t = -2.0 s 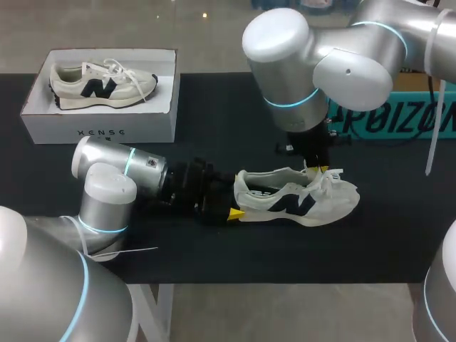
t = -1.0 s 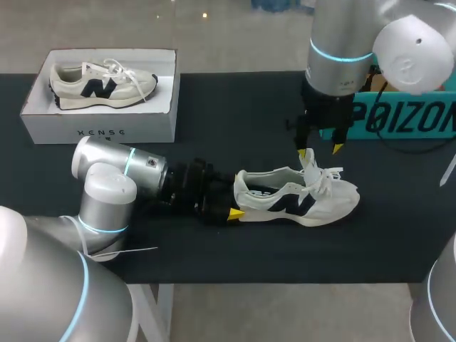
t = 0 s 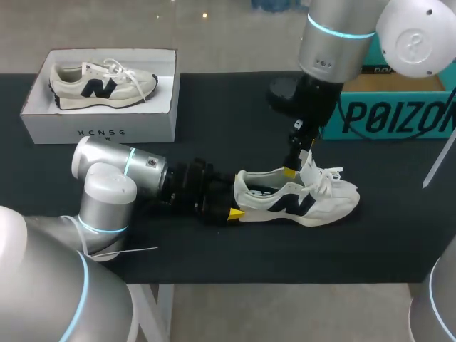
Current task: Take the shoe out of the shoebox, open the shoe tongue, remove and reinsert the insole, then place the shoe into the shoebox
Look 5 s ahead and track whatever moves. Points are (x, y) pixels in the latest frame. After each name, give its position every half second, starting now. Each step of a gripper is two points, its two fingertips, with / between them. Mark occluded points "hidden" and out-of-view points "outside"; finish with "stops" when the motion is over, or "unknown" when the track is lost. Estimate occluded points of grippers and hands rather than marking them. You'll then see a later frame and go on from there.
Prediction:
right gripper: (293, 178)/(311, 149) (284, 170)/(286, 154) (278, 166)/(276, 159) (281, 171)/(281, 165) (283, 179)/(282, 172) (280, 186)/(279, 177) (279, 190)/(279, 182) (280, 195)/(279, 188) (280, 200)/(280, 195) (281, 199)/(281, 195) (284, 189)/(284, 186)

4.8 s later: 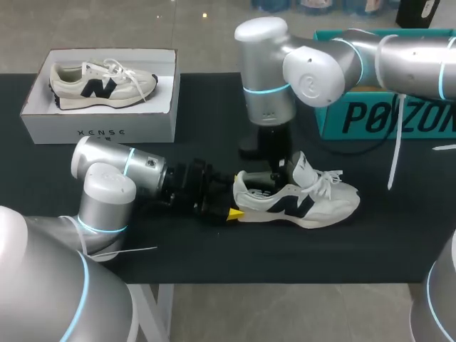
black and blue insole: (295, 200) (296, 194) (300, 180) (279, 158) (258, 136) (274, 109) (291, 94) (301, 90) (304, 78) (310, 68) (312, 63)
right gripper: (282, 194)/(282, 192) (286, 181)/(286, 178) (299, 170)/(299, 167) (276, 145)/(276, 143) (253, 121)/(254, 119) (272, 97)/(273, 95) (290, 82)/(291, 81) (303, 76)/(305, 77) (311, 61)/(313, 63) (317, 47)/(319, 49) (320, 40)/(322, 42)

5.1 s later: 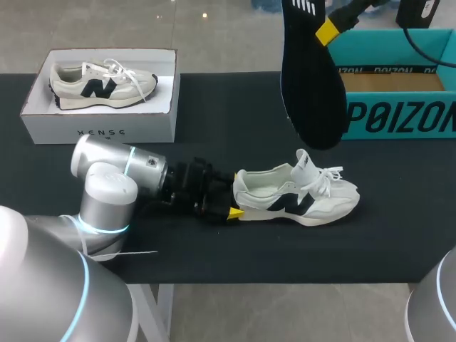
black and blue insole: (312, 63) (312, 63) (312, 63) (312, 63) (312, 63) (319, 61) (328, 63) stops
left gripper: (244, 212)/(245, 179) (235, 215)/(236, 181) (228, 215)/(231, 181) (225, 210)/(231, 176) (224, 207)/(230, 173) (226, 203)/(231, 169) (227, 201)/(232, 167) (259, 190)/(263, 157) (271, 192)/(276, 160) (272, 193)/(277, 170) (274, 183)/(275, 178)
right gripper: (320, 40)/(322, 42) (319, 40)/(322, 42) (319, 40)/(321, 42) (319, 40)/(321, 42) (319, 40)/(321, 42) (327, 36)/(330, 38) (338, 36)/(340, 38) stops

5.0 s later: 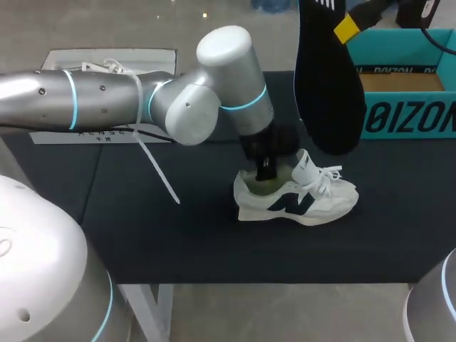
white sneaker: (296, 194) (292, 169) (291, 170) (288, 179) (288, 179) (293, 186) (292, 192) stops
left gripper: (274, 183)/(275, 178) (279, 148)/(282, 143) (291, 143)/(295, 140) (297, 155)/(301, 154) (300, 158)/(304, 157) (303, 165)/(307, 164) (303, 170)/(307, 170) (303, 171)/(309, 171) (291, 154)/(312, 149) (274, 135)/(311, 123) (258, 138)/(292, 116)

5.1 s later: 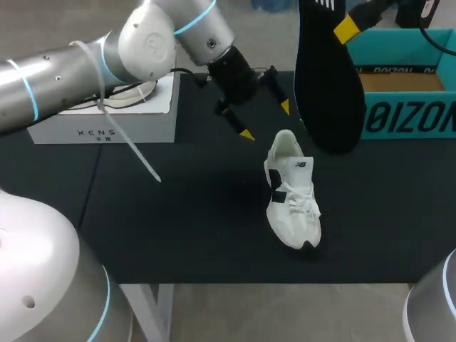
black and blue insole: (329, 64) (329, 64) (329, 64) (329, 64) (329, 65) (338, 74) (370, 111) (356, 115) (330, 101) (303, 104) (299, 102)
left gripper: (255, 140)/(289, 115) (257, 143)/(281, 110) (266, 135)/(284, 102) (275, 127)/(286, 93) (285, 120)/(292, 85) (294, 114)/(299, 79) (294, 114)/(299, 80) (293, 115)/(298, 82) (290, 117)/(294, 86) (291, 117)/(295, 88) (292, 108)/(294, 92)
right gripper: (338, 38)/(341, 40) (338, 38)/(341, 40) (338, 38)/(341, 40) (338, 38)/(341, 40) (339, 38)/(341, 40) (347, 49)/(350, 52) (377, 92)/(381, 95) (363, 97)/(366, 100) (337, 85)/(340, 88) (309, 86)/(313, 89) (305, 82)/(312, 85)

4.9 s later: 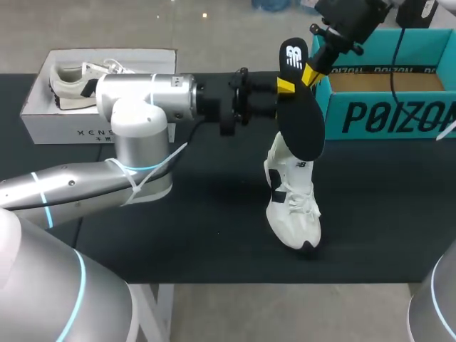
black and blue insole: (299, 101) (297, 103) (295, 106) (294, 108) (295, 108) (296, 106) (294, 92) (293, 80) (287, 66) (281, 60) (276, 73)
left gripper: (293, 109)/(295, 91) (291, 106)/(292, 94) (289, 104)/(290, 96) (287, 102)/(288, 98) (288, 101)/(289, 98) (289, 99)/(289, 96) (286, 88)/(287, 84) (285, 86)/(287, 80) (283, 77)/(283, 73) (279, 72)/(278, 70) (274, 80)/(274, 81)
right gripper: (304, 83)/(309, 87) (310, 78)/(326, 78) (316, 73)/(344, 70) (323, 69)/(361, 61) (334, 66)/(376, 55) (343, 64)/(388, 49) stops

